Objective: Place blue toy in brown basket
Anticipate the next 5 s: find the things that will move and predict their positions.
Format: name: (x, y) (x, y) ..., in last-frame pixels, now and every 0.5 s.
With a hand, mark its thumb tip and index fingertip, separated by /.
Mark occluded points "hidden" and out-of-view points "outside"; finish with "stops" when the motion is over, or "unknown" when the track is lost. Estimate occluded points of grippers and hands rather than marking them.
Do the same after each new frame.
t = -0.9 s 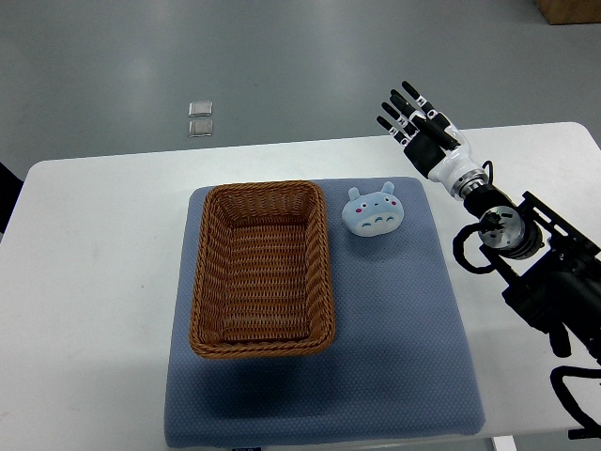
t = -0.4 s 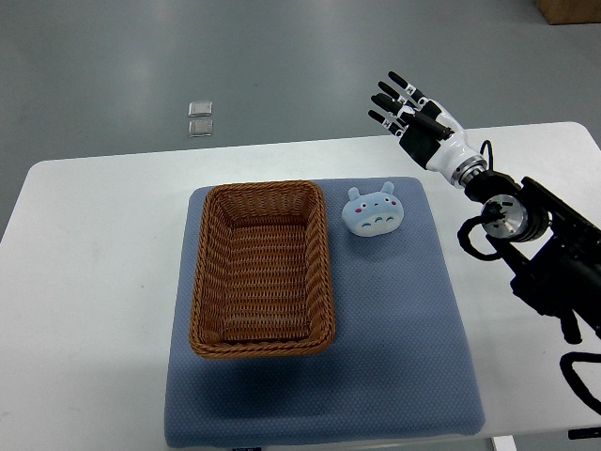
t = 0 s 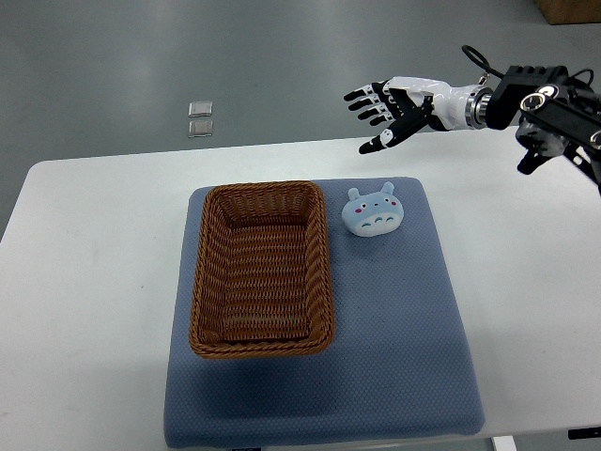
blue plush toy: (373, 212) (373, 212) (372, 212) (372, 212) (380, 196) (321, 185) (268, 199) (263, 238) (275, 252) (274, 253) (276, 259)
black and white robot hand: (361, 150)/(345, 98) (344, 195)/(308, 150) (354, 212)/(324, 172) (364, 230)/(340, 194) (372, 208)/(359, 179) (311, 193)/(299, 160) (258, 207)/(244, 172) (253, 244)/(241, 212) (265, 263)/(254, 226) (270, 271)/(243, 228) (245, 242)/(214, 196)

